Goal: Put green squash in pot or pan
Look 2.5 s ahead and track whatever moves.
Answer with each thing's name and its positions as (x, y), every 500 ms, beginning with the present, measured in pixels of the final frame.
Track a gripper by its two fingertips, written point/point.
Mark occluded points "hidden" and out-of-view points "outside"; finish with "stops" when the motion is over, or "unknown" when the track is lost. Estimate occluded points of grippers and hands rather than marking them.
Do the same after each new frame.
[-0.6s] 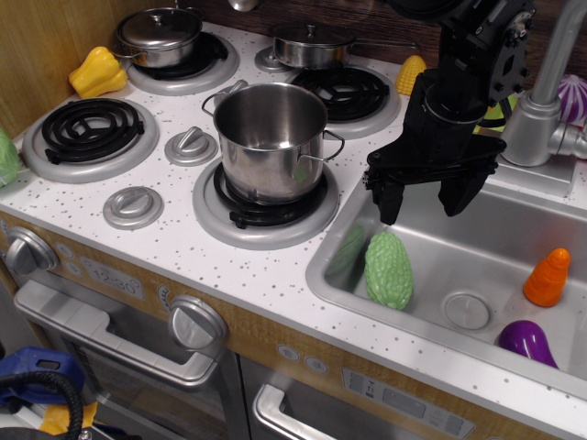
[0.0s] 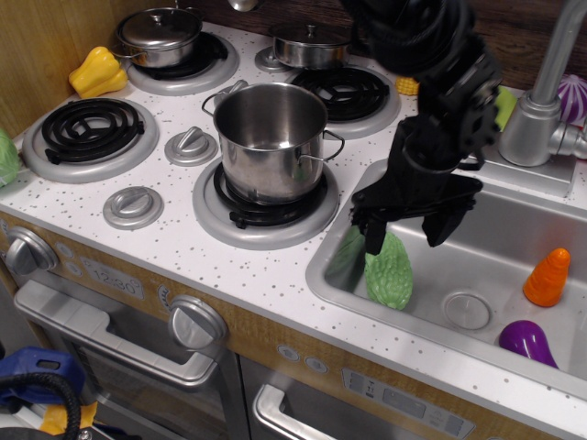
bumpy green squash: (389, 270) (395, 273) (404, 271) (419, 215) (355, 137) (289, 97)
black robot gripper: (373, 253)/(433, 246) (367, 281)/(426, 271) (374, 290)/(428, 277) (381, 236)/(443, 227) (311, 152)/(382, 154) (250, 107)/(316, 120)

